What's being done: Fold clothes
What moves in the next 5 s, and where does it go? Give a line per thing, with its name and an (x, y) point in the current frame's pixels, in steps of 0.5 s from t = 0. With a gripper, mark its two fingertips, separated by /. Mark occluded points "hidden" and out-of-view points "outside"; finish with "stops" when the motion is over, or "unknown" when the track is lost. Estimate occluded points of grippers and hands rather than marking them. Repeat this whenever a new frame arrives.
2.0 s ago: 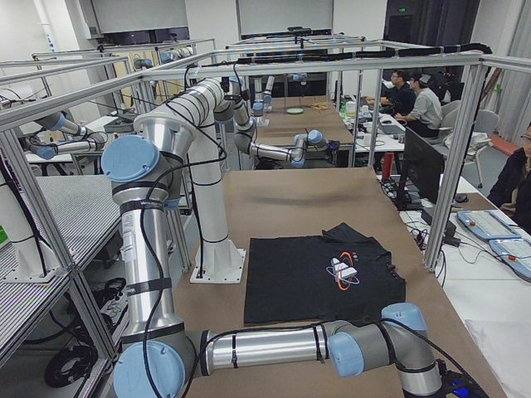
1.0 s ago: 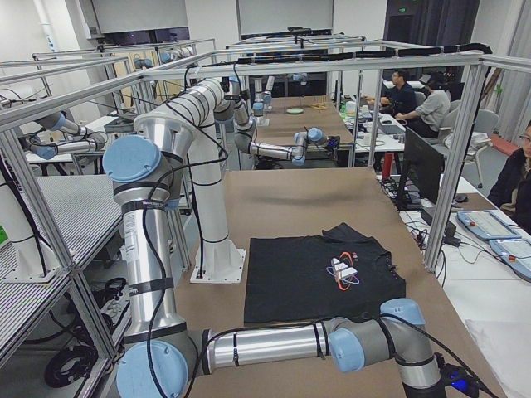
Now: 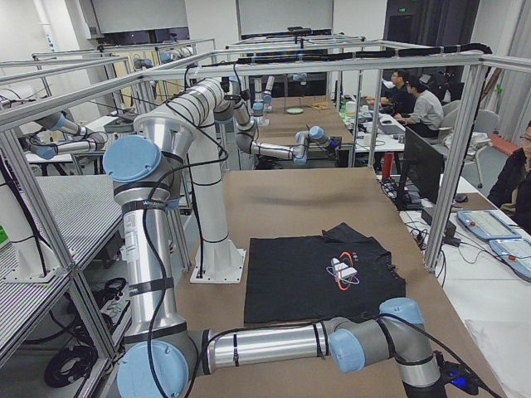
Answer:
left gripper: (338, 167)/(339, 165) (341, 173)/(342, 171) (345, 178)/(346, 177) (347, 187)/(349, 185) (351, 195)/(353, 193) (355, 202)/(357, 200) (356, 205)/(359, 203) (357, 206)/(359, 205) stops
right gripper: outside outside outside (438, 396)/(434, 391) (424, 385)/(420, 378) (404, 367)/(400, 357) (394, 360)/(390, 349) (387, 356)/(384, 345) (380, 351)/(377, 341) (377, 348)/(375, 340) (375, 345)/(374, 339)

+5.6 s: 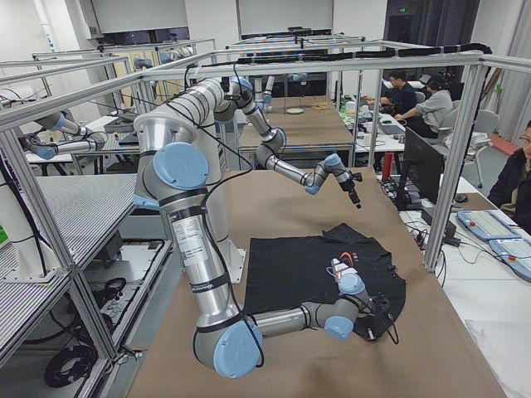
left gripper: (358, 208)/(361, 206) (358, 209)/(361, 207) (358, 209)/(360, 207) (357, 209)/(360, 208) (357, 210)/(360, 208) (354, 214)/(357, 212) (346, 223)/(349, 221) (343, 225)/(346, 224) stops
right gripper: (373, 342)/(373, 339) (365, 312)/(366, 310) (357, 283)/(358, 281) (354, 277)/(355, 275) (351, 274)/(352, 273) (352, 273)/(352, 271) (359, 273)/(360, 271) stops

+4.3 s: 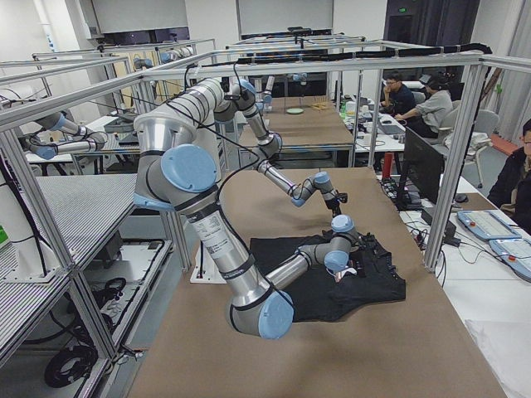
left gripper: (342, 227)/(344, 226) (342, 227)/(344, 226) (343, 227)/(345, 226) (346, 225)/(348, 224) (352, 234)/(354, 233) (357, 245)/(359, 244) (358, 248)/(361, 247) (349, 239)/(352, 237) (338, 227)/(341, 225) (324, 218)/(328, 216) (308, 213)/(311, 211)
right gripper: (358, 274)/(358, 272) (358, 274)/(358, 272) (358, 274)/(358, 272) (358, 274)/(358, 272) (358, 275)/(358, 273) (358, 277)/(359, 274) (359, 279)/(359, 274) (352, 280)/(352, 274) (344, 281)/(343, 274) (327, 289)/(326, 280) (299, 304)/(299, 295)

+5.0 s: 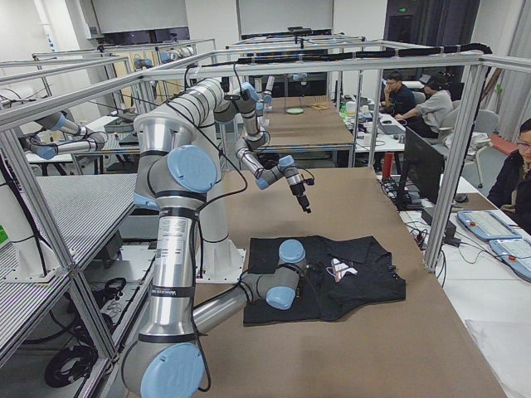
left gripper: (308, 213)/(311, 211) (302, 213)/(305, 211) (296, 212)/(299, 210) (290, 211)/(293, 210) (290, 211)/(293, 210) (289, 212)/(292, 210) (288, 213)/(291, 211) (281, 217)/(284, 215) (269, 223)/(272, 221) (261, 230)/(264, 228) (255, 237)/(258, 235)
right gripper: (299, 304)/(299, 295) (282, 312)/(283, 303) (266, 320)/(267, 311) (250, 328)/(250, 319) (247, 329)/(248, 322) (247, 326)/(248, 321) (247, 322)/(248, 319) (247, 319)/(248, 317) stops

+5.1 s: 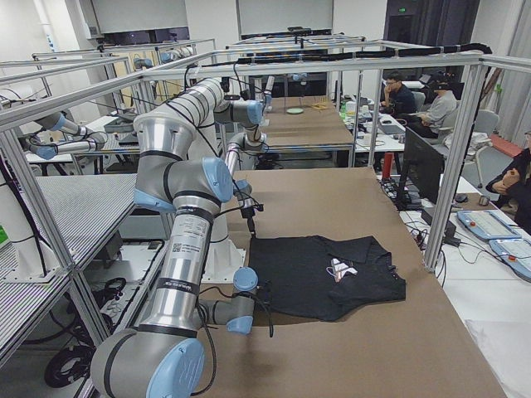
black printed T-shirt: (319, 275) (319, 275) (319, 275) (318, 274) (315, 272) (305, 271) (313, 270) (325, 270) (331, 269) (337, 269) (341, 269)
left gripper: (253, 239)/(256, 237) (254, 238)/(256, 237) (254, 238)/(256, 238) (254, 235)/(255, 235) (251, 227)/(252, 227) (248, 217)/(250, 217) (268, 209)/(270, 209) (294, 202)/(296, 202) (313, 203)/(314, 203) (330, 204)/(331, 204) (341, 208)/(343, 208)
right gripper: (246, 318)/(247, 315) (247, 317)/(248, 314) (248, 316)/(249, 314) (247, 311)/(248, 309) (243, 300)/(244, 298) (235, 286)/(236, 284) (255, 284)/(256, 282) (284, 286)/(286, 284) (316, 289)/(317, 287) (348, 293)/(350, 291) (368, 301)/(370, 300)

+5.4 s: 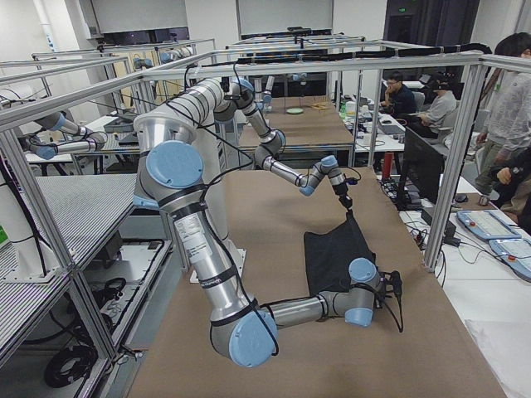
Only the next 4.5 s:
right gripper: (382, 308)/(384, 306) (384, 304)/(385, 301) (382, 302)/(383, 298) (377, 303)/(378, 296) (352, 312)/(352, 303) (333, 318)/(333, 309) (320, 322)/(320, 313) stops

